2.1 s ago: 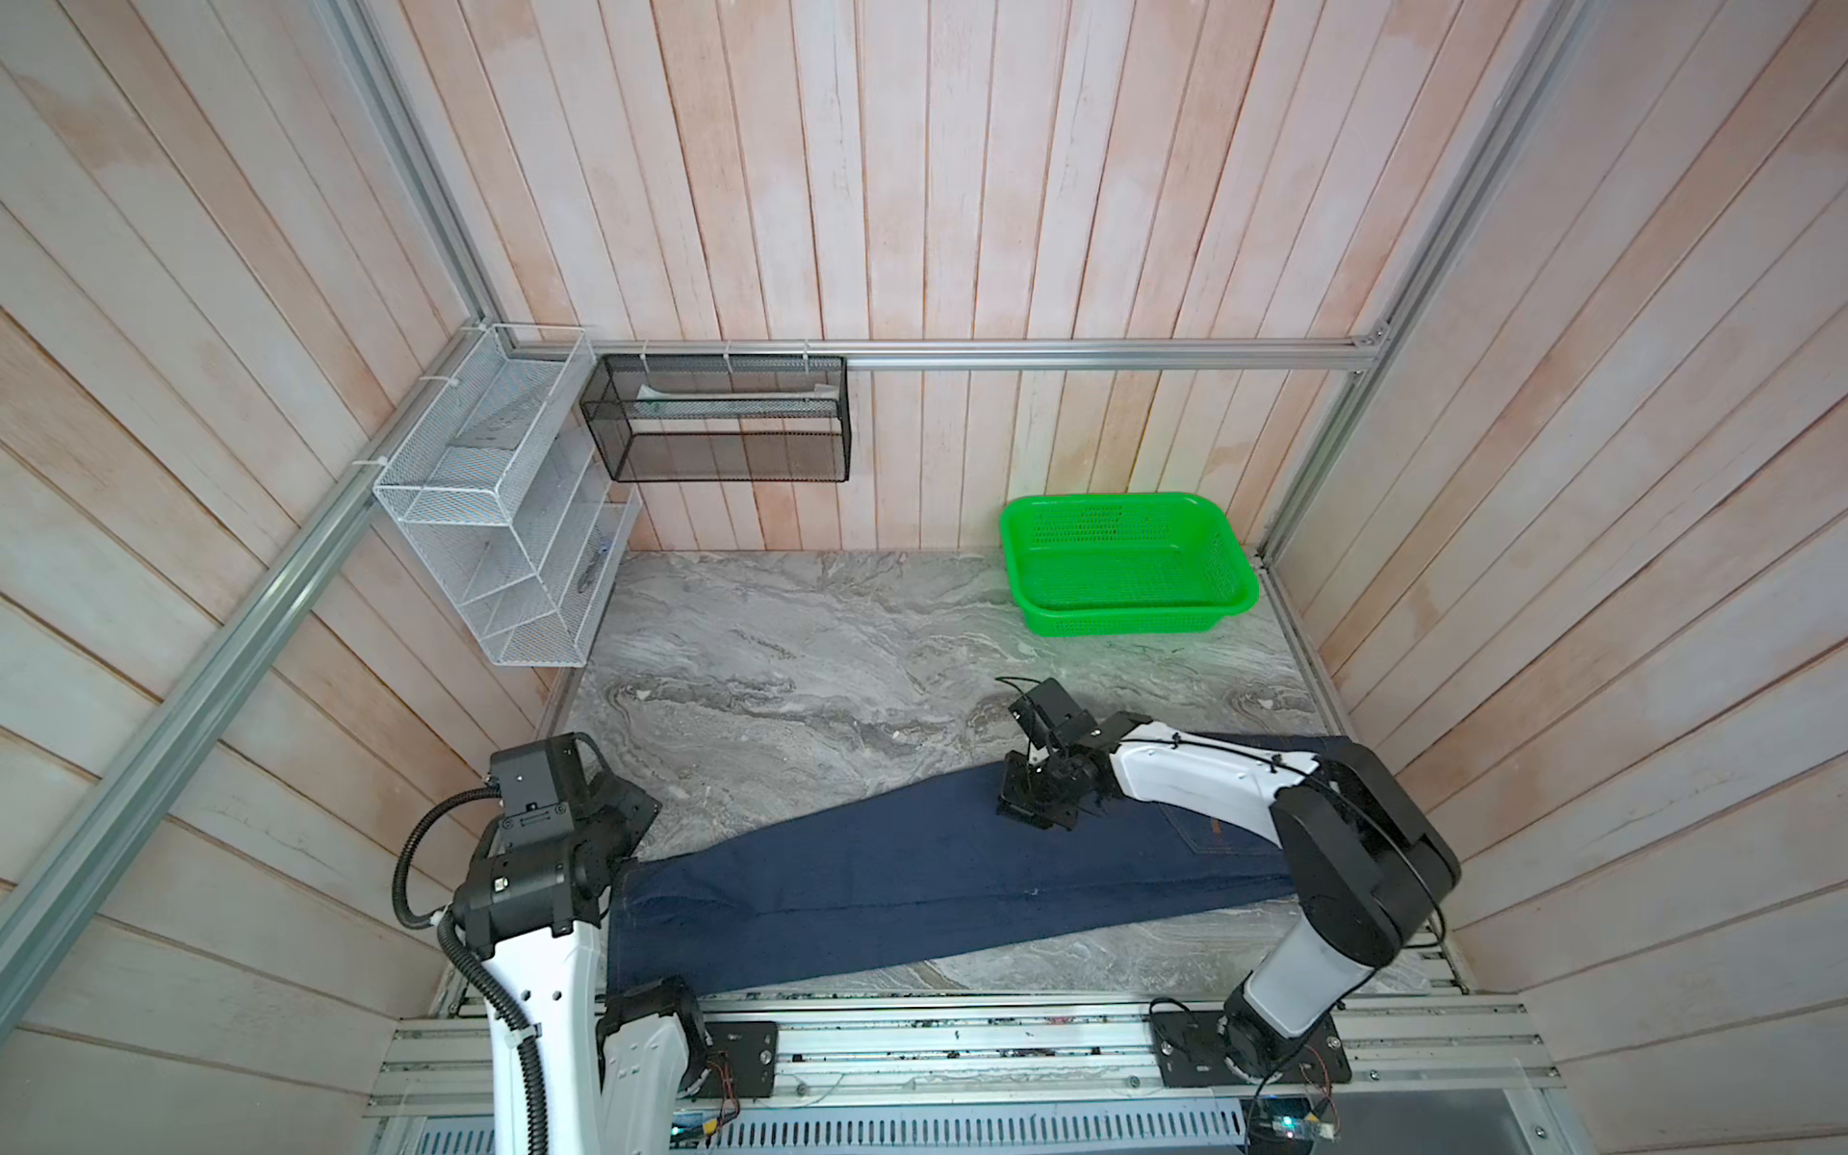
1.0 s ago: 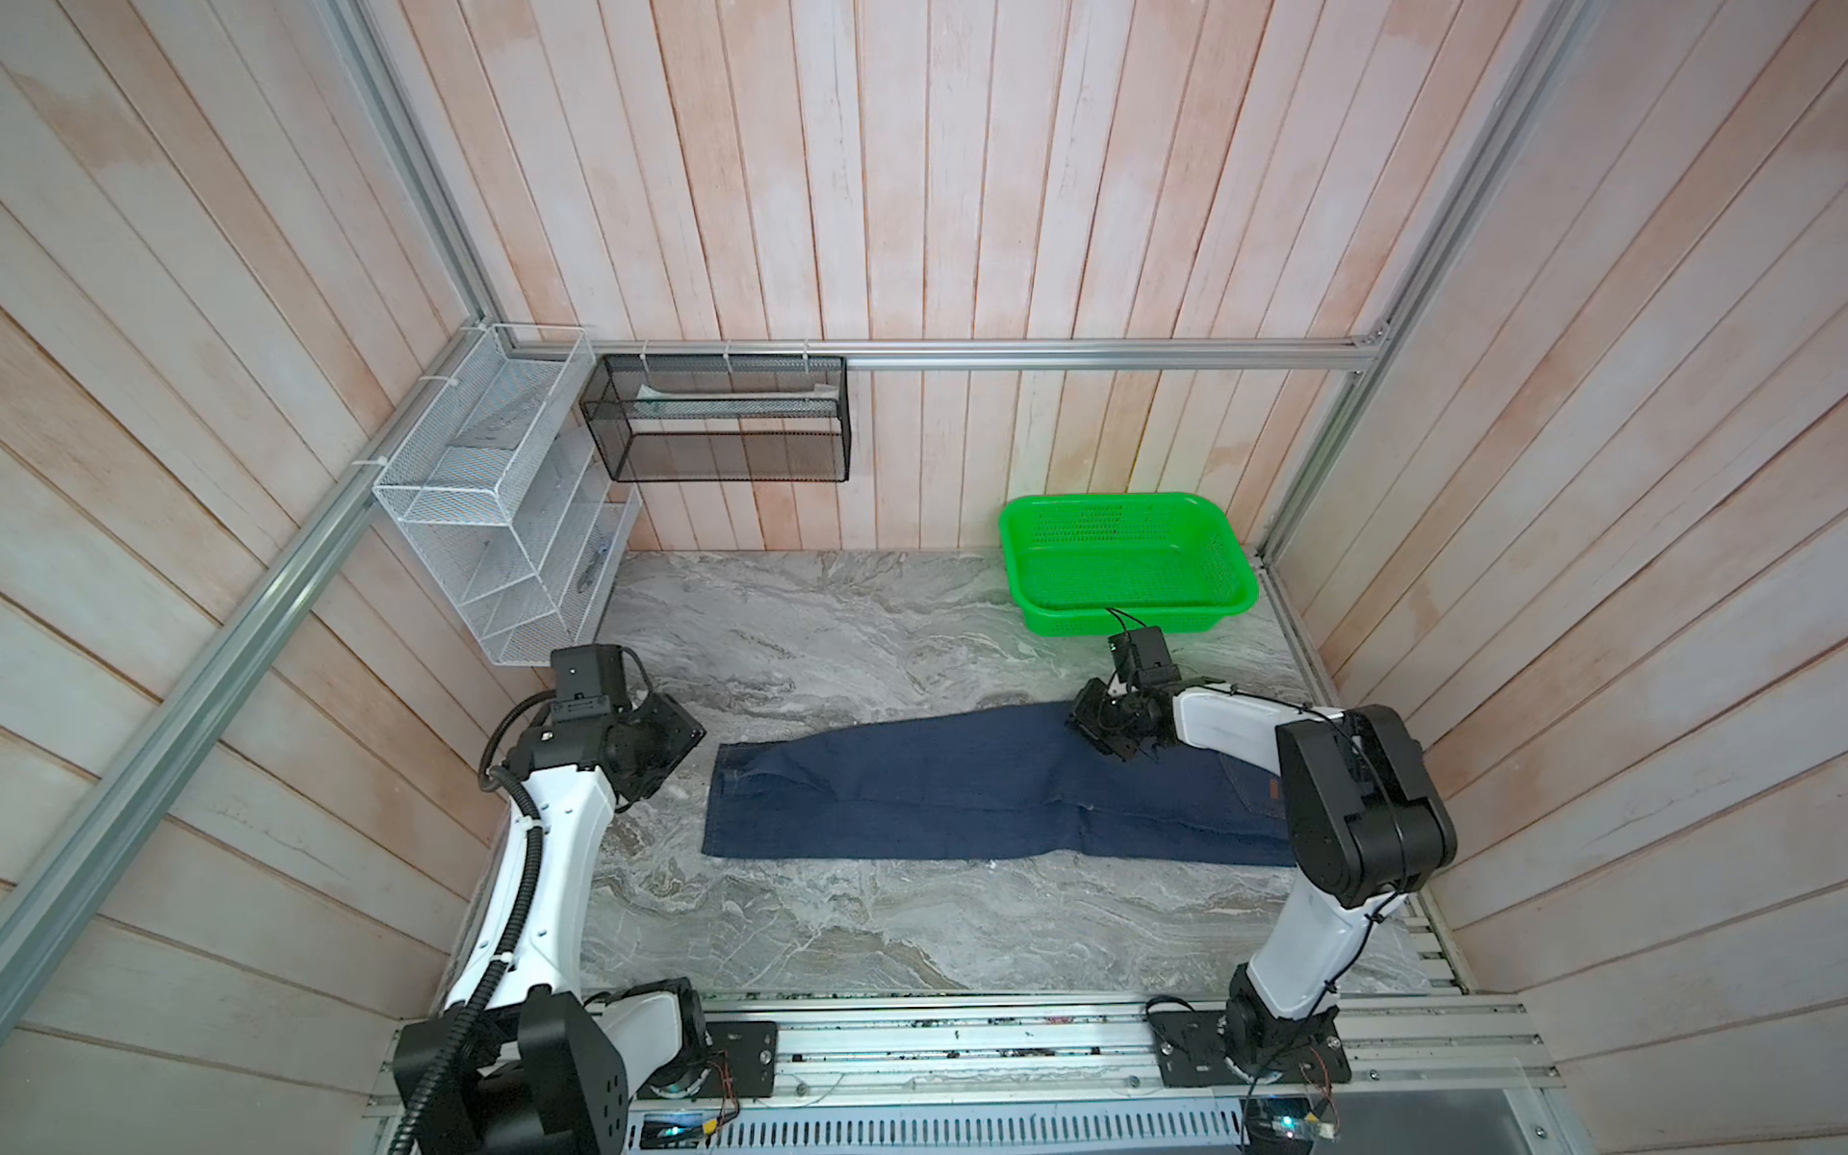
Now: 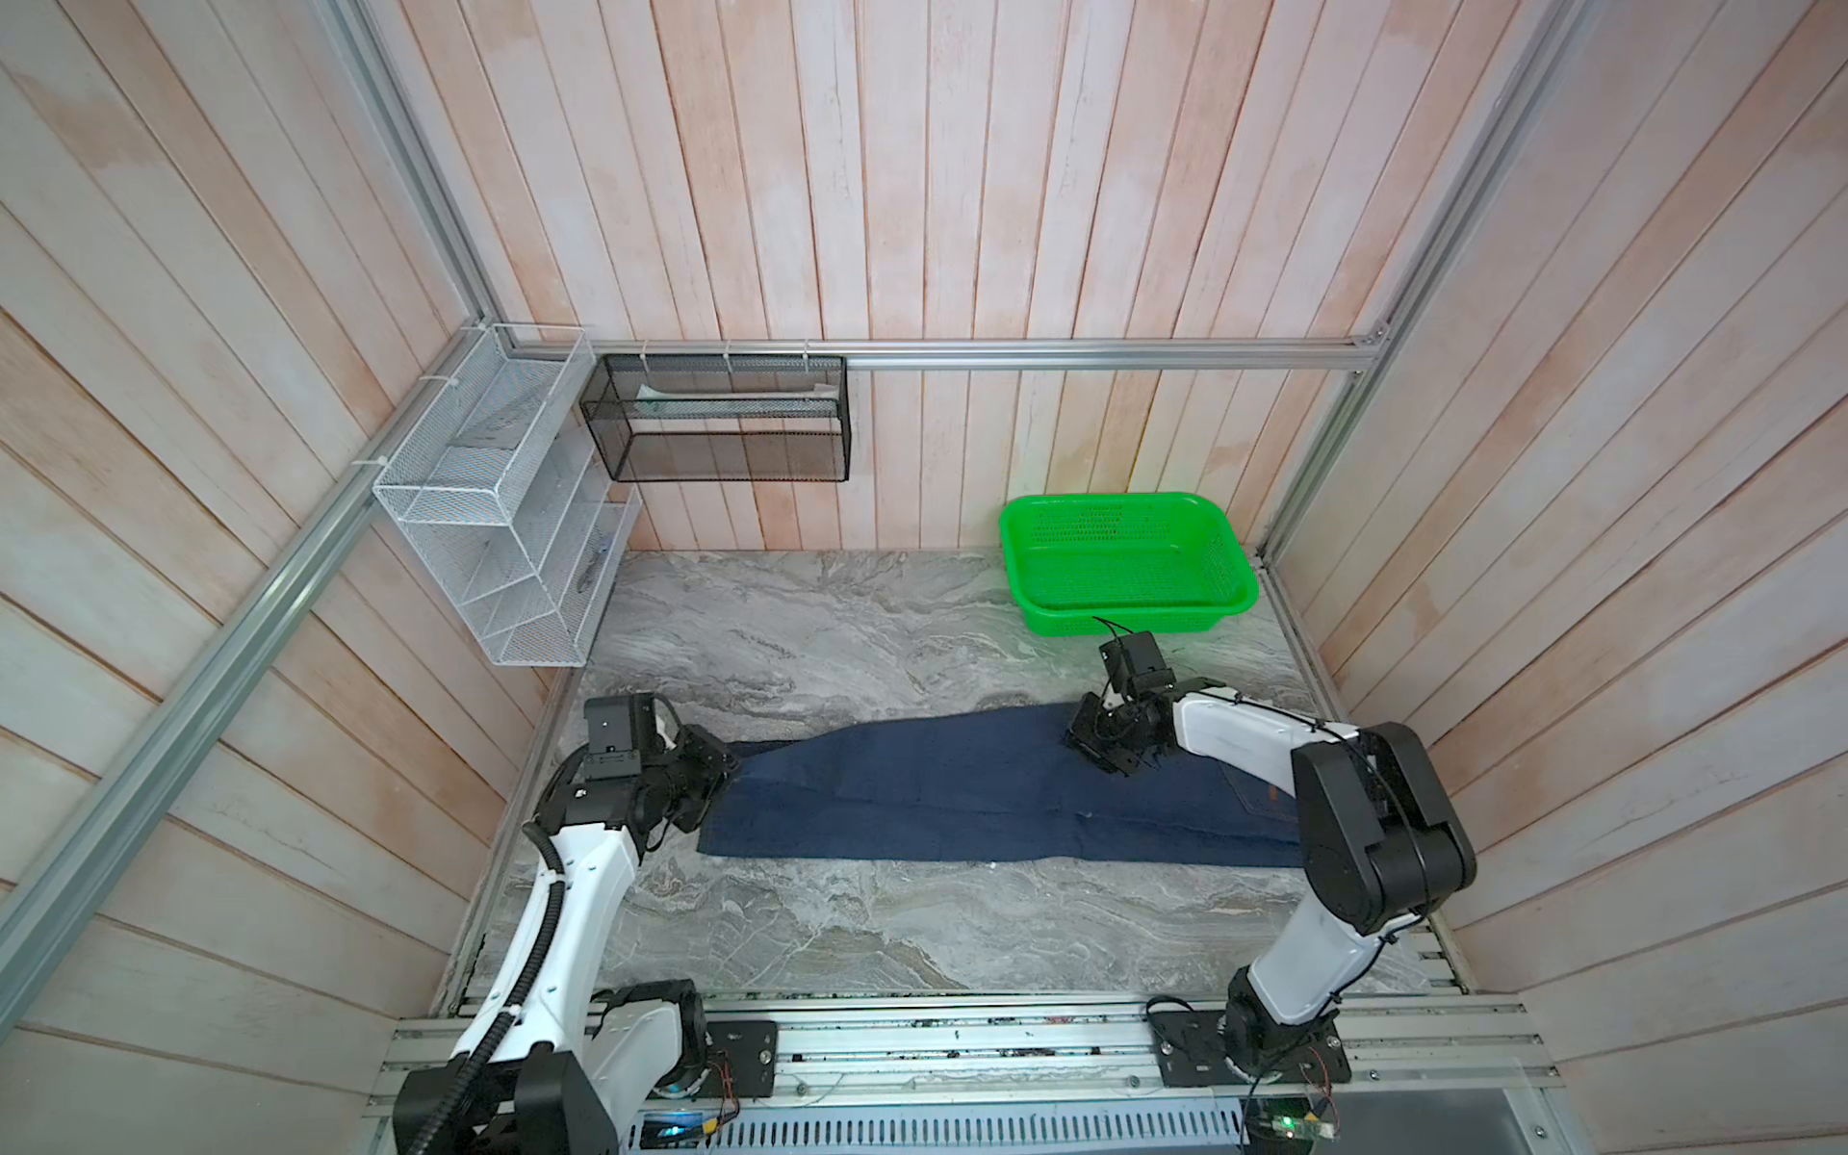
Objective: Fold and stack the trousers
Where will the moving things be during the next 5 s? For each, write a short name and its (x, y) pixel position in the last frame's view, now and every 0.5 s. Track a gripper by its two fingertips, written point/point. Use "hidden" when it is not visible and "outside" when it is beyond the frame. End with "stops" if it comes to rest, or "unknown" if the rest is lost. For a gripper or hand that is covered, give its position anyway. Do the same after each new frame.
dark blue jeans: (1054, 785) (1074, 785) (1103, 748) (1093, 772) (1090, 768) (1097, 751) (1064, 763) (1053, 774) stops
robot's left gripper: (740, 762)/(741, 761) (976, 713)/(977, 713) (1182, 529)/(1184, 530) (1050, 669)/(1051, 669) (1100, 578)/(1102, 579) (1088, 434)/(1089, 435) (901, 603)/(903, 603) (788, 657)/(790, 658) (806, 640)/(807, 640) (766, 673)/(768, 673) (747, 684)/(748, 685)
robot's right gripper: (1063, 740)/(1078, 752) (1139, 706)/(1154, 721) (1213, 703)/(1227, 720) (1223, 716)/(1236, 734) (1217, 724)/(1231, 741) (1230, 697)/(1245, 717) (1232, 699)/(1248, 720) (1223, 721)/(1239, 742) (1219, 727)/(1235, 749) (1210, 758)/(1227, 781) (1171, 820)/(1188, 844)

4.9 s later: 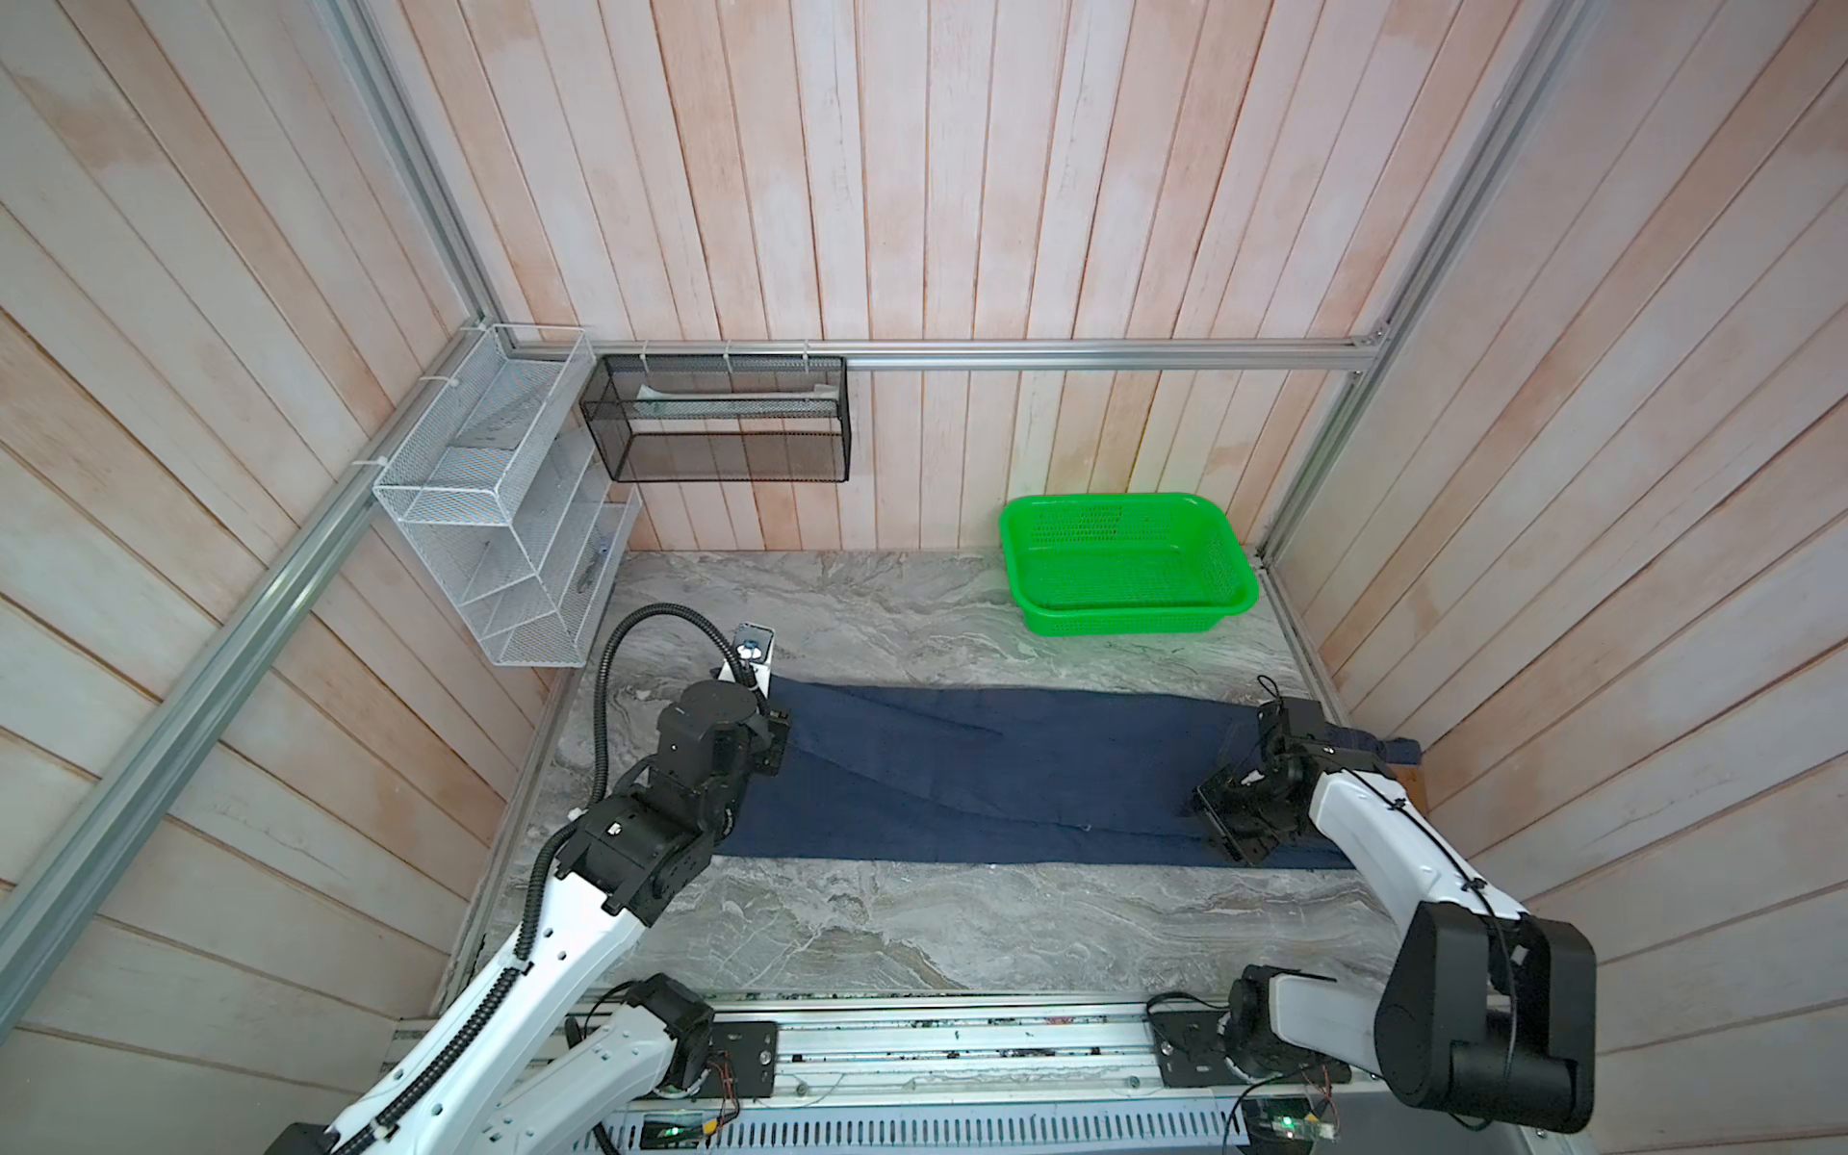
robot's left gripper: (753, 683)/(755, 684) (743, 683)/(745, 683) (737, 681)/(738, 681) (717, 684)/(718, 684) (715, 734)/(716, 735) (699, 732)/(725, 735) (672, 708)/(719, 708) (757, 757)/(793, 750) (740, 811)/(771, 797) (695, 798)/(725, 778) (716, 775)/(747, 758)
robot's right gripper: (1180, 816)/(1197, 840) (1158, 819)/(1170, 841) (1168, 828)/(1168, 829) (1189, 802)/(1190, 802) (1183, 865)/(1183, 865) (1184, 865)/(1184, 865) (1177, 853)/(1192, 872) (1171, 769)/(1211, 810) (1191, 758)/(1231, 797) (1217, 737)/(1252, 778) (1231, 749)/(1265, 790)

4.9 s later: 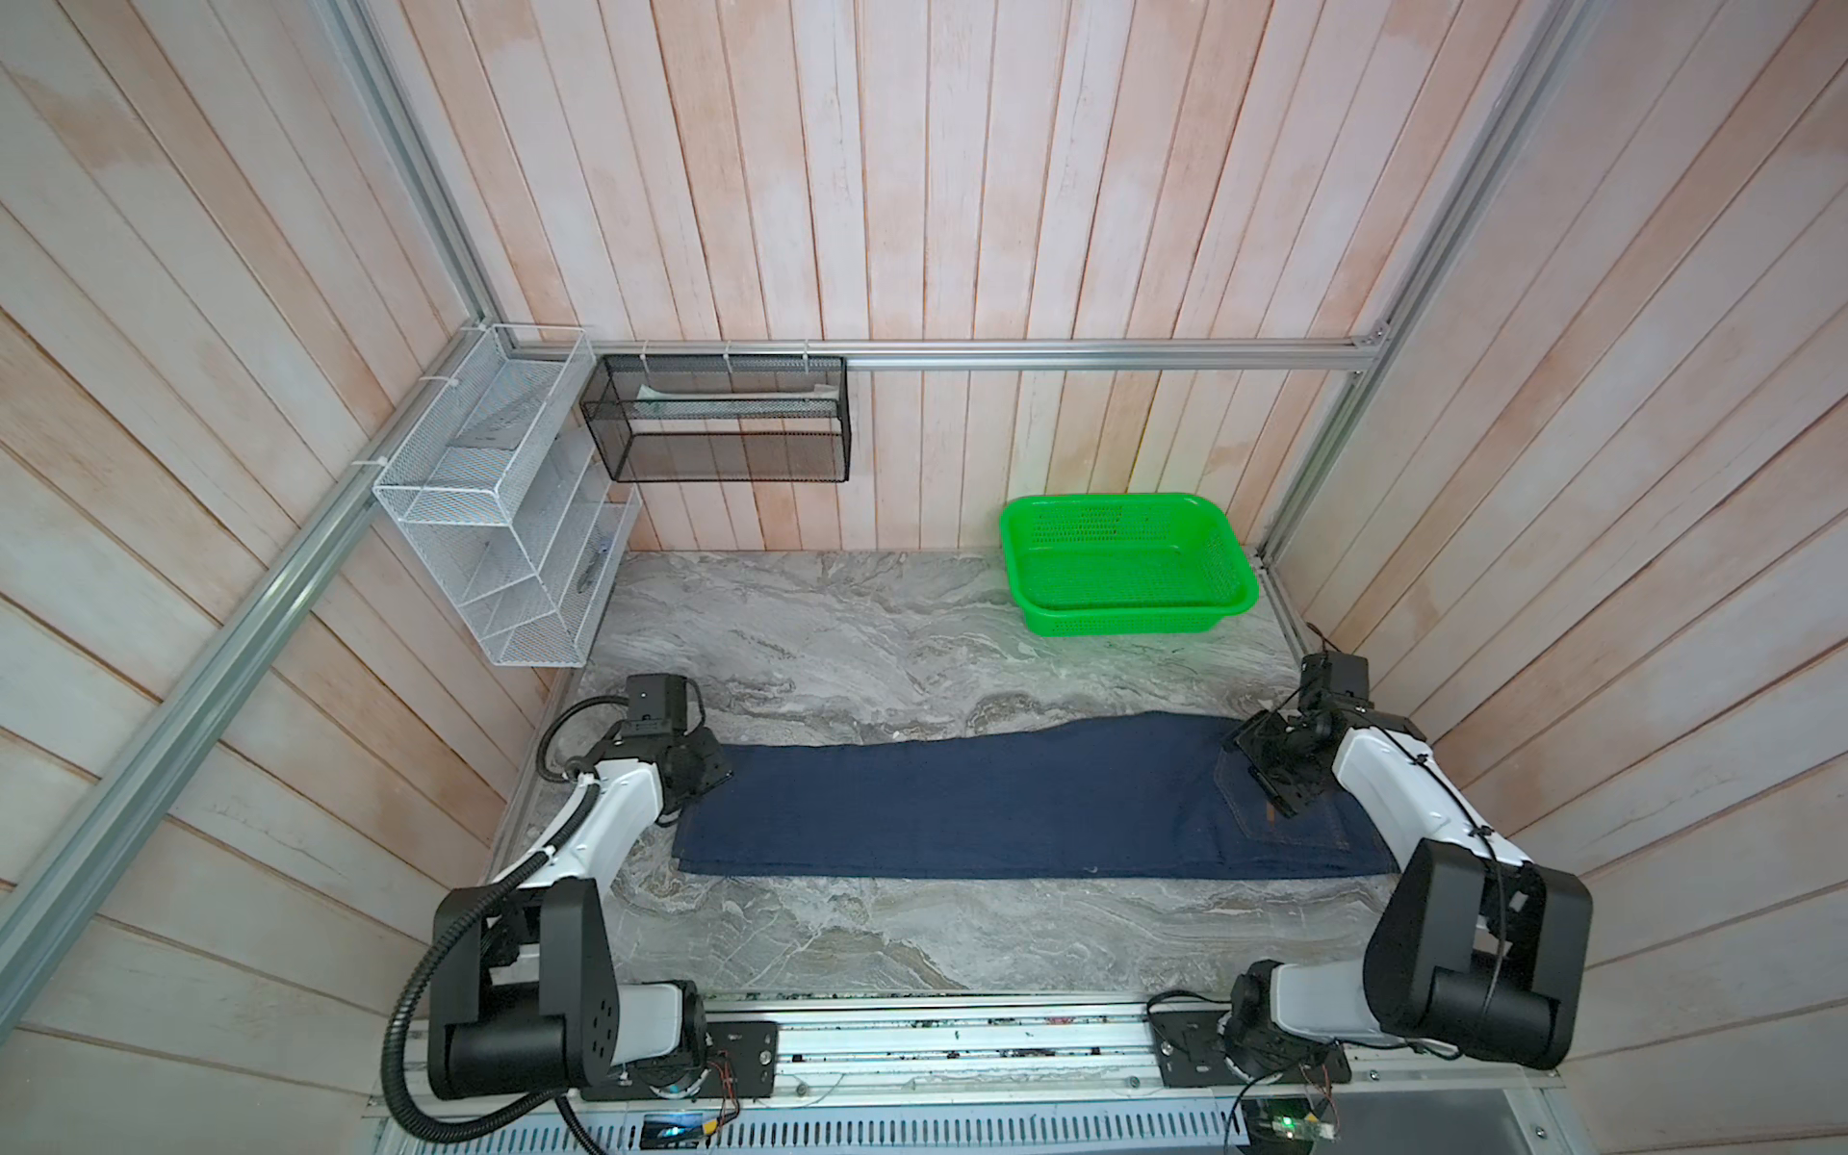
dark blue jeans: (1060, 803) (1060, 803) (1045, 800) (1020, 800) (1014, 796) (1015, 790) stops
robot's left gripper: (692, 782)/(723, 764) (763, 810)/(792, 796) (691, 791)/(723, 772) (647, 792)/(678, 770) (625, 775)/(667, 746) (614, 792)/(671, 756) (621, 806)/(680, 778) (639, 808)/(693, 784) (637, 805)/(688, 785) (678, 785)/(692, 780) (664, 759)/(667, 758)
robot's right gripper: (1230, 749)/(1264, 790) (1230, 746)/(1264, 787) (1243, 757)/(1275, 801) (1234, 783)/(1264, 827) (1226, 776)/(1256, 818) (1196, 761)/(1227, 800) (1207, 742)/(1234, 781) stops

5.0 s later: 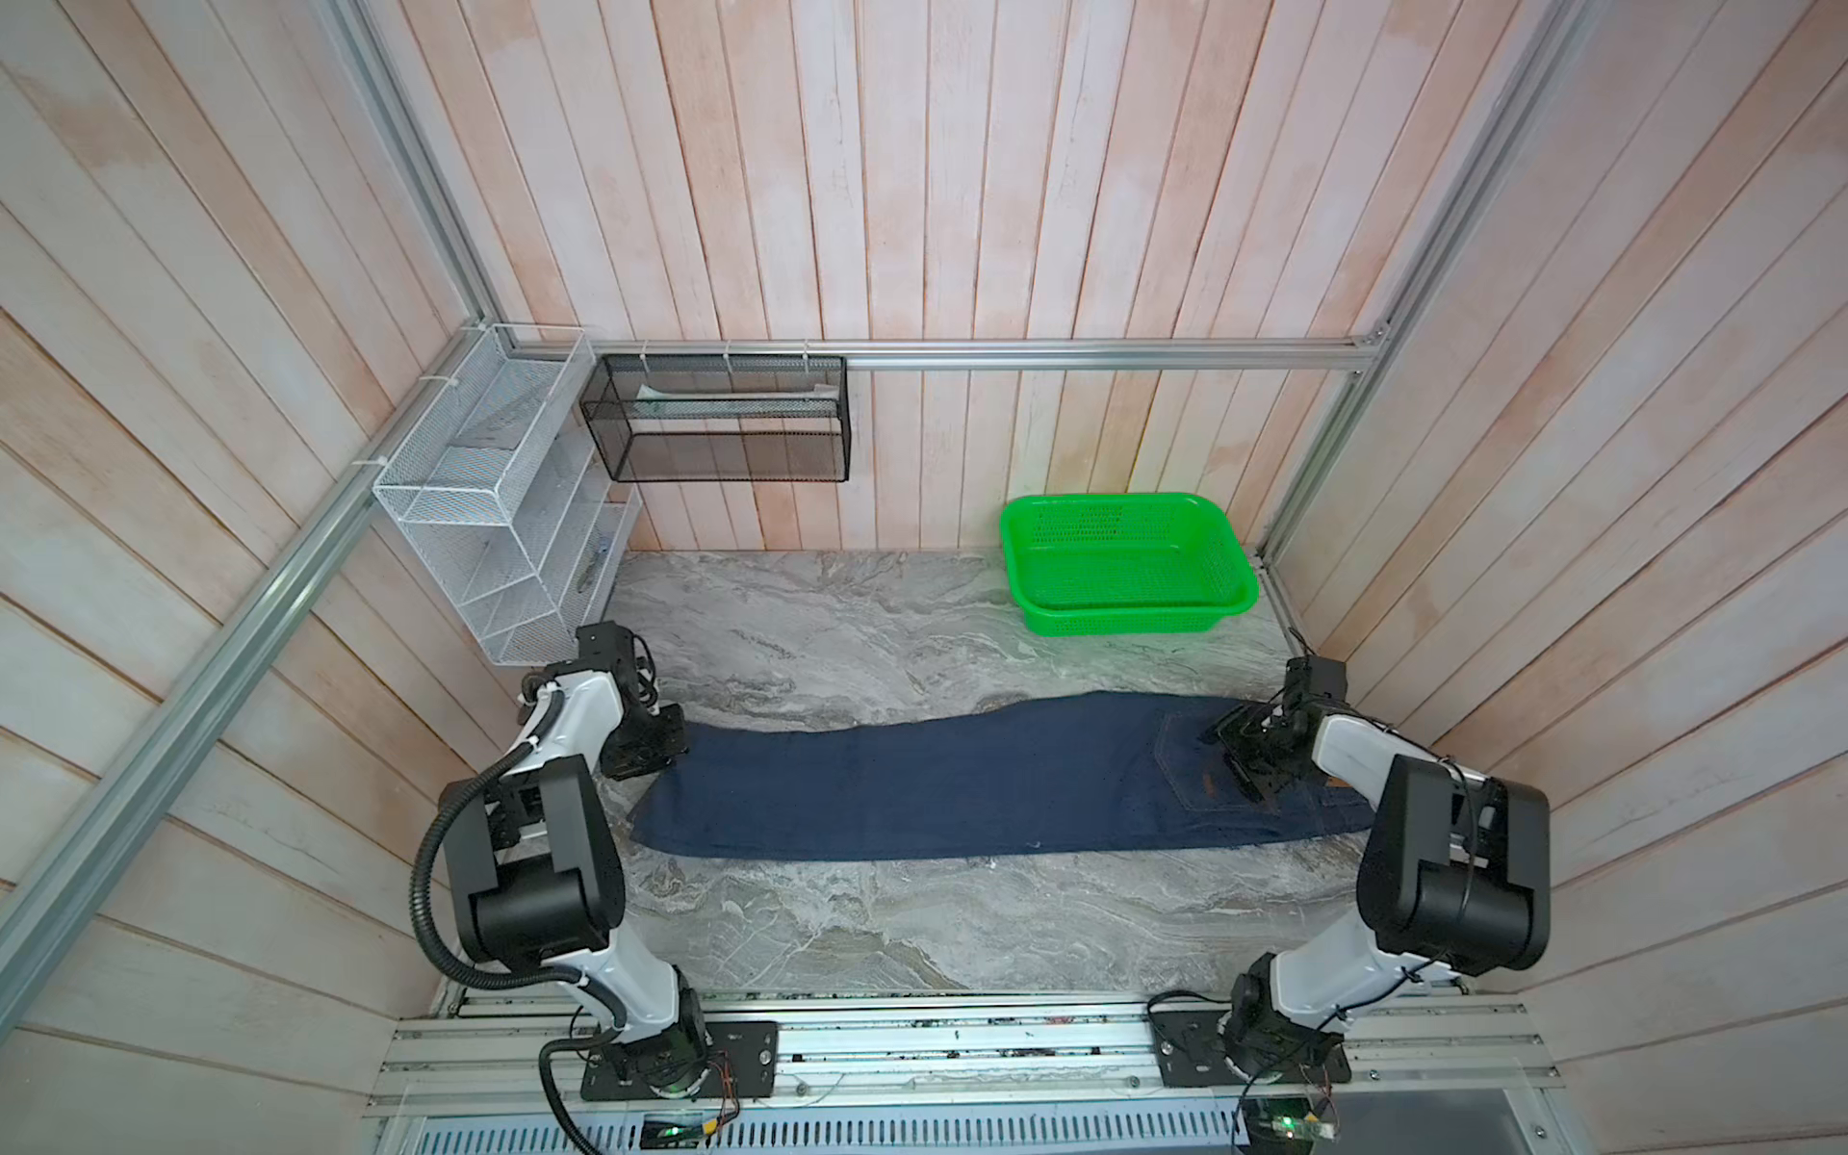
dark blue jeans: (1016, 777) (956, 771) (921, 774) (964, 774) (988, 771) (1000, 773) stops
robot's left gripper: (670, 764)/(672, 763) (587, 759)/(591, 758) (570, 737)/(573, 737) (735, 710)/(738, 709) (863, 679)/(866, 678) (922, 708)/(925, 707) (949, 723)/(952, 722) (974, 743)/(978, 742) (993, 712)/(1032, 704) (789, 747)/(837, 726) (741, 768)/(789, 748)
robot's right gripper: (1199, 741)/(1226, 777) (1124, 737)/(1154, 769) (1070, 737)/(1103, 768) (1086, 747)/(1121, 779) (1110, 751)/(1143, 784) (1117, 757)/(1150, 790) (1119, 760)/(1153, 793) (1120, 759)/(1153, 793) (1116, 751)/(1150, 782) (1019, 737)/(1054, 752) (1005, 770)/(1035, 779)

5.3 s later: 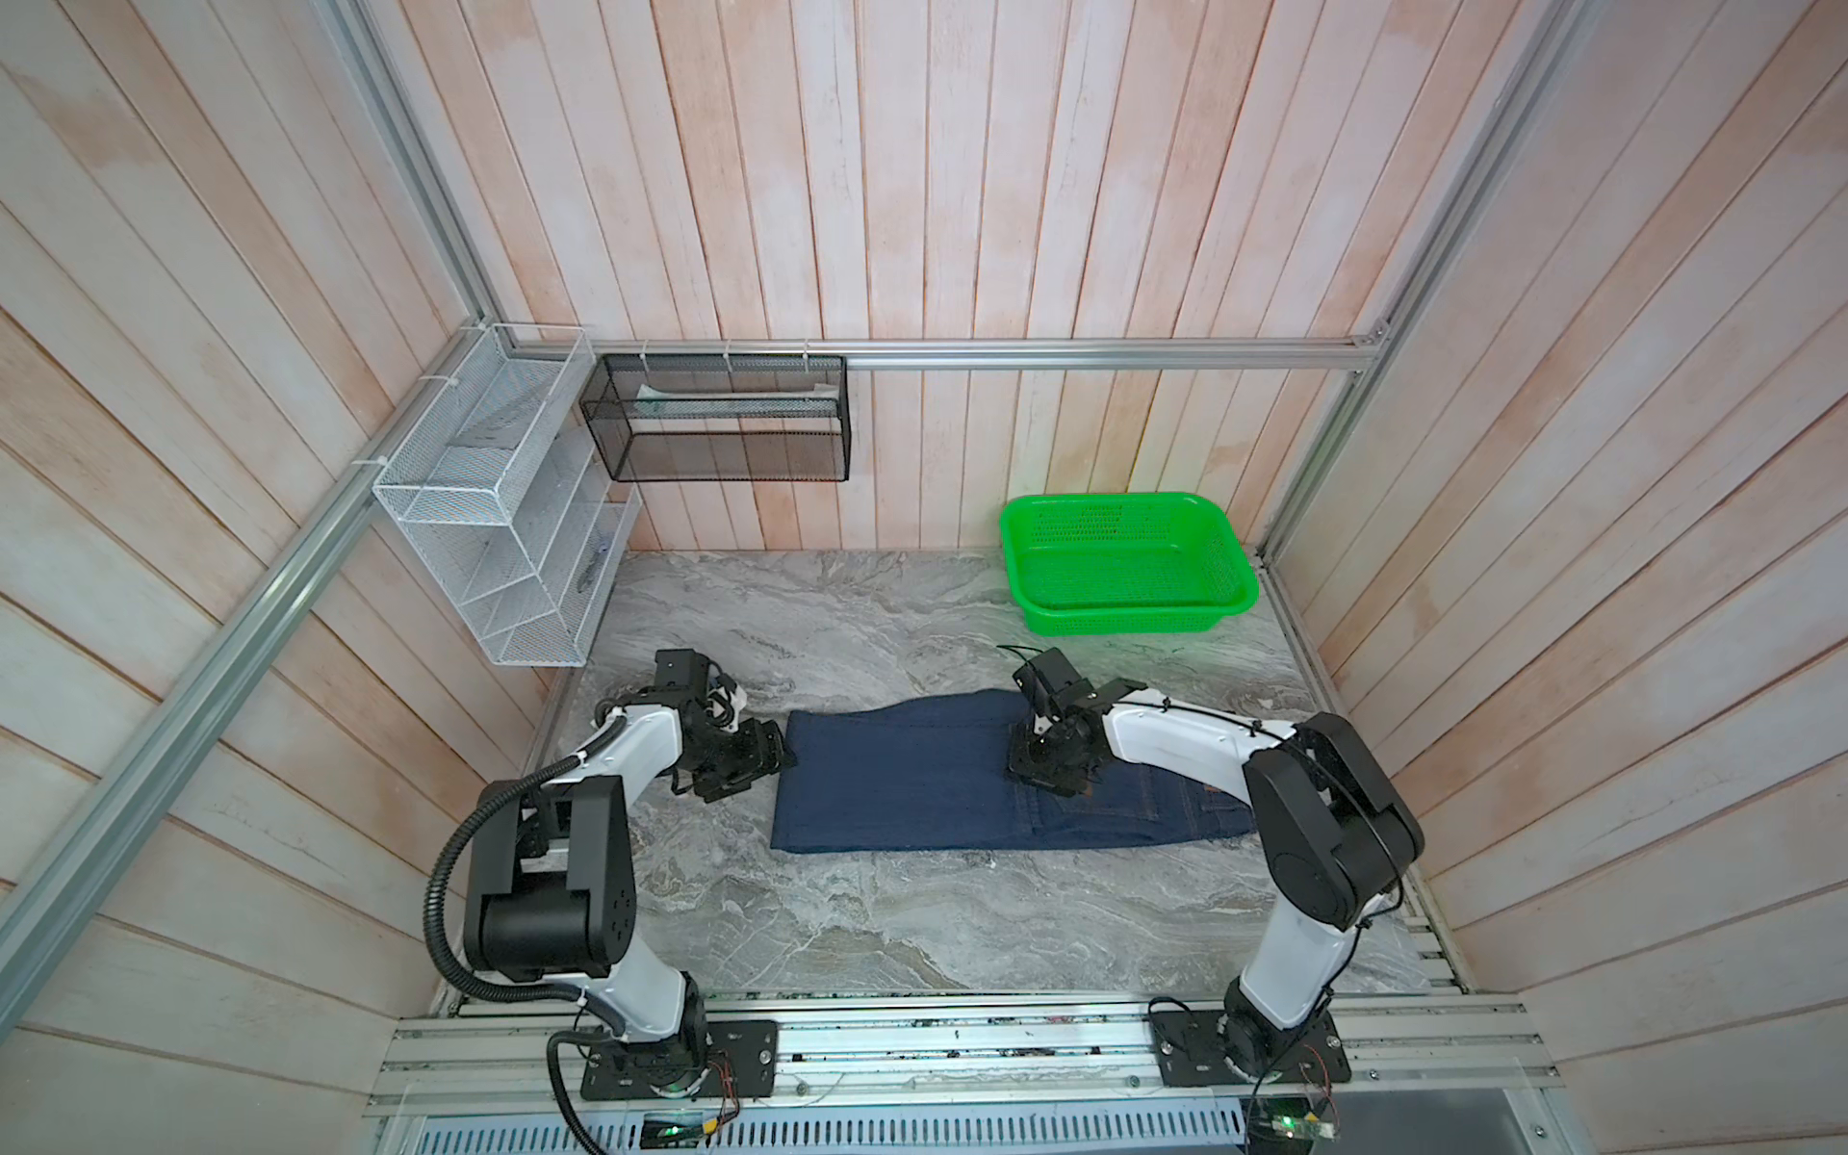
dark blue jeans: (1013, 774) (1013, 774) (986, 772) (918, 771) (884, 769) (914, 768) (948, 768) (969, 768) (980, 768) stops
robot's left gripper: (754, 783)/(796, 763) (781, 788)/(810, 771) (800, 789)/(801, 789) (699, 772)/(700, 772) (684, 756)/(684, 756) (772, 732)/(773, 732) (897, 738)/(898, 738) (1023, 744)/(1024, 744) (1064, 762)/(1065, 762) (1075, 769)/(1078, 769) (1070, 758)/(1104, 757)
robot's right gripper: (1005, 774)/(1034, 783) (1004, 774)/(1031, 782) (1009, 761)/(1043, 773) (1120, 724)/(1154, 744) (1095, 755)/(1126, 773) (1082, 761)/(1100, 773) stops

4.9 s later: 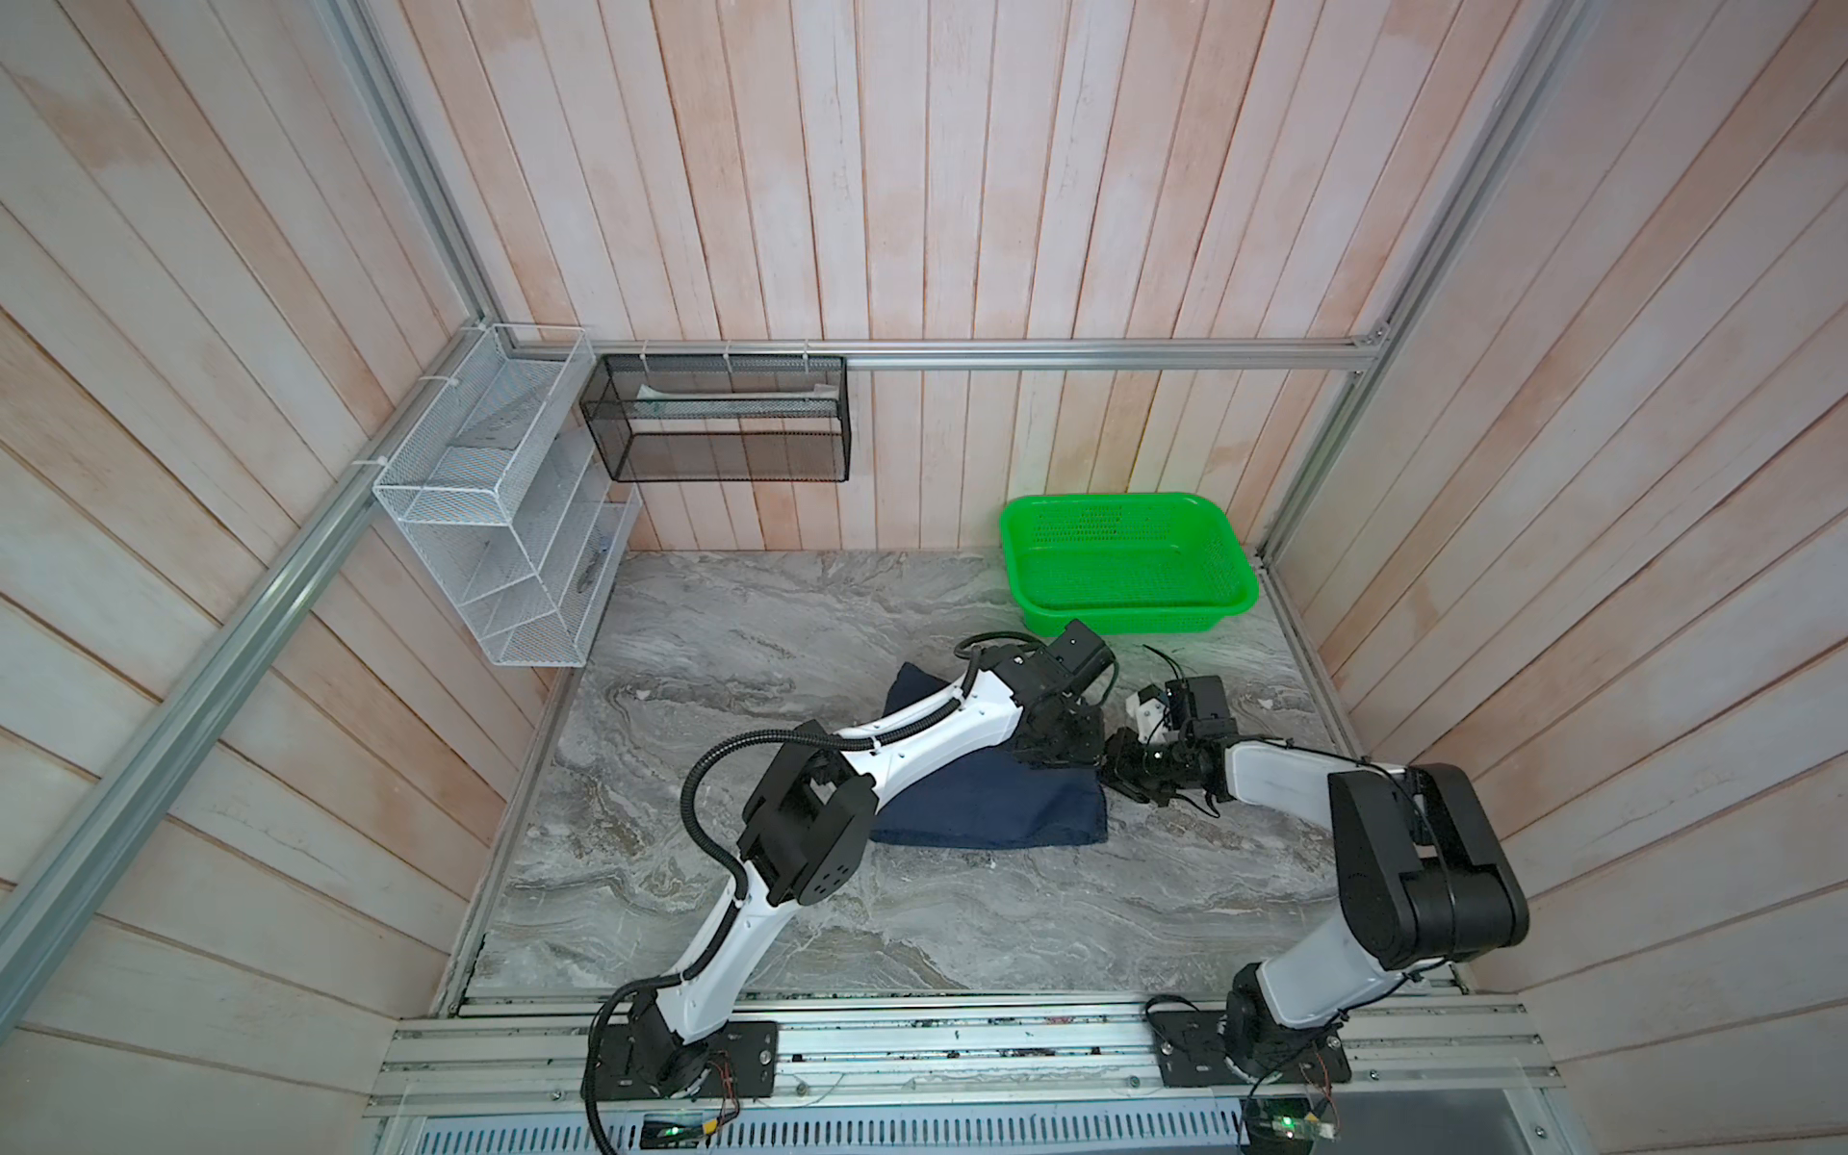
robot's left gripper: (1070, 763)/(1101, 762) (1004, 690)/(1039, 686) (902, 724)/(937, 715) (903, 716)/(936, 707) (923, 722)/(954, 714) (944, 700)/(970, 692) (928, 734)/(946, 723) (943, 736)/(967, 726) (937, 824)/(959, 814) (950, 756)/(976, 747) (1001, 748)/(1041, 747)
robot's right gripper: (1081, 766)/(1094, 775) (1120, 702)/(1140, 713) (1068, 737)/(1096, 753) (1090, 736)/(1090, 737) (1104, 754)/(1112, 758) (1096, 699)/(1111, 708) (1090, 766)/(1092, 767) (1087, 757)/(1096, 764) (1084, 806)/(1088, 809) (1085, 736)/(1093, 742) (1130, 686)/(1144, 697)

